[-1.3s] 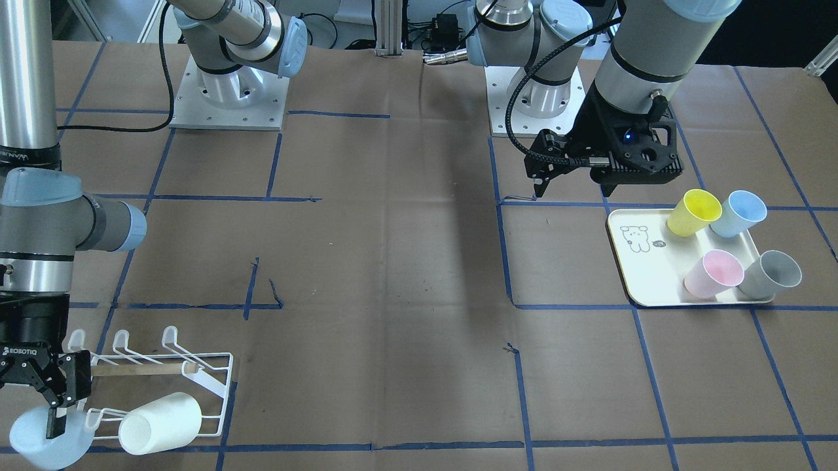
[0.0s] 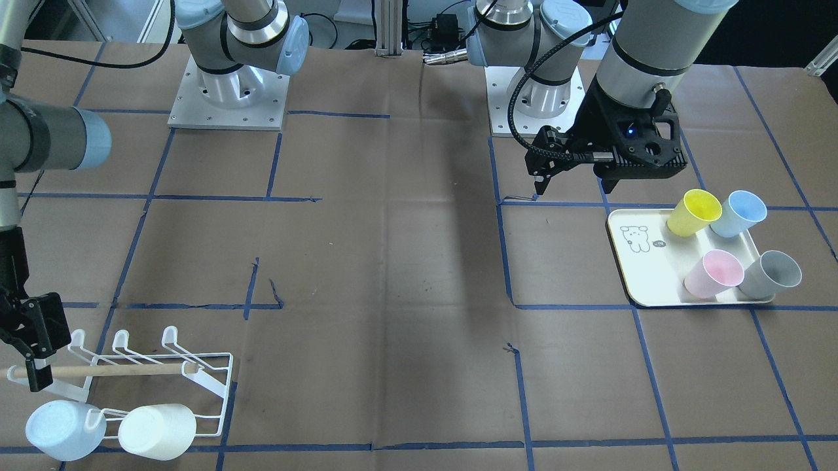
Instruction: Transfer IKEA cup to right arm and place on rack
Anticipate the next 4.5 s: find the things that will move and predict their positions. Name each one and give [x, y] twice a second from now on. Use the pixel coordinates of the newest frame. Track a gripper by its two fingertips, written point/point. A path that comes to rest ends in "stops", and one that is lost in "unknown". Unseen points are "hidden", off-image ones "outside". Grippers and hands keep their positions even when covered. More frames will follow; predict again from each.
robot's right gripper: [33, 396]/outside [103, 341]/[37, 340] [152, 251]/[88, 247] [217, 192]/[151, 189] [251, 171]/[185, 171] [255, 158]/[190, 158] stops

